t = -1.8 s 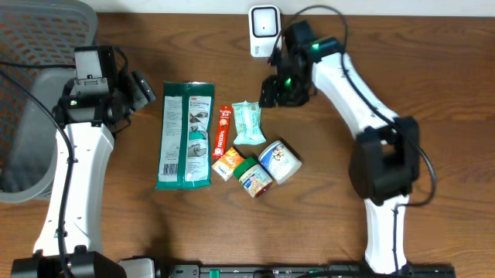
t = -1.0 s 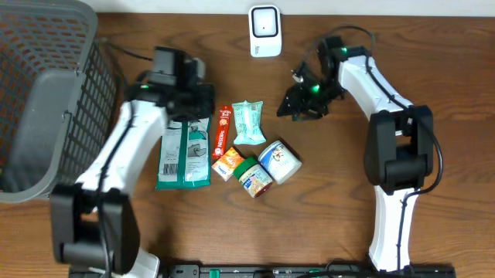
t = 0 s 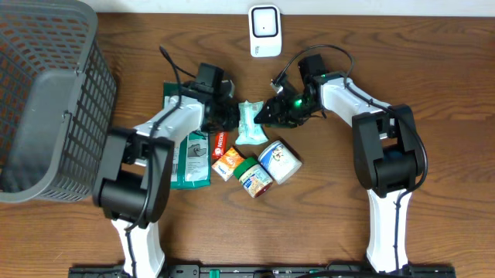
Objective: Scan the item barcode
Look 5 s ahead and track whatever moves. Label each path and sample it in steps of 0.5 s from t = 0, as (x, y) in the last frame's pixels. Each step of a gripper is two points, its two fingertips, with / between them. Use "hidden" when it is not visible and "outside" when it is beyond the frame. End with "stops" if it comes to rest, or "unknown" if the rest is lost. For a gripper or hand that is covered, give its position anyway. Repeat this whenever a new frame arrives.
mint green wipes packet: (251, 123) (257, 121) (278, 91) (277, 132) (275, 119) (276, 106) (278, 93) (272, 93) (272, 102) (274, 114) (275, 125)
robot's left gripper: (236, 126)/(238, 125) (241, 121)/(242, 121) (222, 89)/(225, 88) (210, 87)/(213, 86) (225, 92)/(235, 88) (247, 96)/(254, 93) (267, 99)/(271, 98) (272, 101)/(277, 100) (272, 99)/(274, 99) (258, 92)/(259, 92) (276, 126)/(277, 127)
robot's right gripper: (255, 122)/(265, 125) (264, 121)/(264, 121) (286, 92)/(286, 92) (286, 134)/(286, 134) (282, 124)/(282, 124) (286, 97)/(286, 97) (286, 94)/(286, 94) (279, 95)/(279, 95) (271, 96)/(283, 98) (304, 81)/(318, 89) (359, 84)/(378, 98)

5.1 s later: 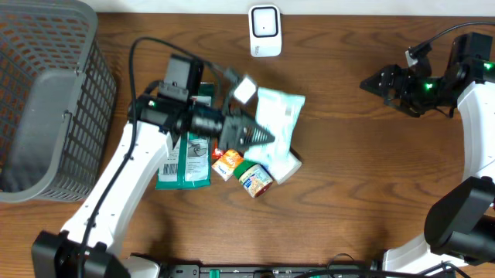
mint green wipes packet: (275, 127) (265, 135) hidden hidden hidden (252, 25) (251, 22) (251, 18) (247, 22) stops
robot's left gripper: (272, 142)/(274, 143) (257, 136)/(259, 139) (241, 61)/(244, 65) (246, 27)/(248, 30) (245, 27)/(246, 30) (246, 20)/(247, 23) (242, 16)/(242, 20) (243, 10)/(243, 13) (242, 17)/(243, 21) stops
robot's right gripper: (362, 85)/(383, 100) (367, 90)/(393, 105) (373, 95)/(403, 108) stops

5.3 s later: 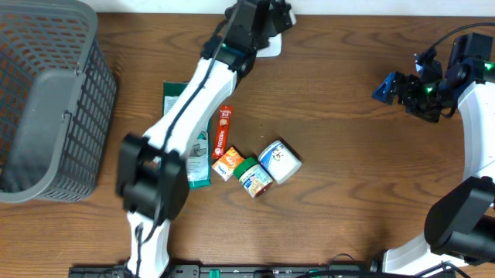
mint green wipes packet: hidden (323, 73) (379, 124) (401, 153) (403, 157) stops
robot's left gripper: (254, 14)/(256, 17) (314, 71)/(317, 72) (387, 131)/(390, 133) (397, 144)/(419, 156) (309, 83)/(339, 89) (184, 85)/(218, 83) (131, 97)/(164, 88) (130, 110)/(161, 102) (156, 120)/(162, 119) (155, 131)/(161, 130) (157, 139)/(162, 138)
robot's right gripper: (374, 95)/(404, 108) (374, 93)/(403, 108) (436, 90)/(457, 118) (455, 103)/(472, 136) (410, 99)/(432, 123) (313, 105)/(340, 111) (237, 128)/(259, 122) (202, 140)/(225, 133) (205, 123)/(224, 121) (198, 134)/(215, 132) (194, 138)/(211, 135)

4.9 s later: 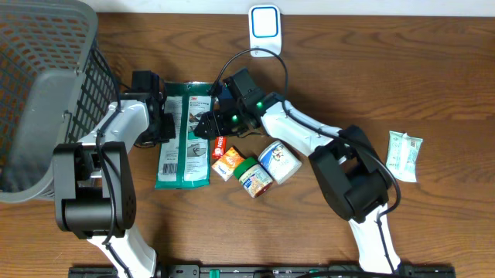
large green 3M pouch: (186, 135) (183, 136) (179, 138) (186, 135) (183, 134) (215, 130) (246, 130) (260, 103) (258, 35) (246, 13) (232, 16)
small orange packet: (228, 164) (228, 164) (228, 164) (228, 164) (228, 164) (239, 157) hidden (239, 157) stops
robot's left gripper: (157, 139)/(162, 138) (157, 139)/(162, 138) (157, 139)/(162, 138) (160, 139)/(165, 138) (160, 138)/(165, 137) (145, 91)/(159, 88) (126, 85)/(157, 76) (124, 81)/(156, 72) stops
robot's right gripper: (195, 134)/(212, 131) (186, 144)/(199, 142) (184, 143)/(189, 142) (183, 142)/(196, 140) (185, 140)/(185, 140) (216, 131)/(216, 131) (258, 140)/(258, 140) (281, 118)/(281, 118) (279, 56)/(279, 56) (248, 22)/(248, 22) (238, 19)/(238, 19)

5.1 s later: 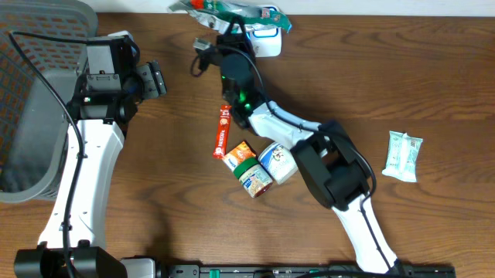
large green 3M pouch: (230, 15) (237, 20) (233, 20) (232, 20) (245, 14) (284, 24) (387, 75) (449, 138) (455, 143) (460, 143) (460, 143)
robot's right gripper: (241, 21)/(241, 21) (243, 25)/(243, 25) (235, 26)/(235, 26) (238, 29)/(238, 29) (239, 19)/(239, 19) (277, 3)/(277, 3) (401, 84)/(401, 84) (447, 132)/(448, 132) (419, 138)/(460, 129) (420, 112)/(466, 105) (373, 134)/(373, 134)

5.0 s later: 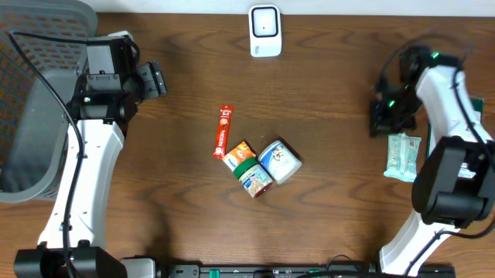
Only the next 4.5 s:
mint green wipes packet: (403, 157) (418, 161) (423, 163) stops
white tub with blue label: (280, 161) (280, 161) (280, 161) (280, 161) (280, 161) (290, 157) (309, 146) (319, 140) stops
robot's right gripper: (371, 139)/(371, 139) (401, 161)/(403, 161) (351, 129)/(375, 136) (278, 142)/(303, 135) (270, 154)/(300, 139) (283, 157)/(314, 141) (293, 151)/(325, 137) (303, 141)/(336, 130) (305, 136)/(337, 130) (308, 133)/(339, 129)

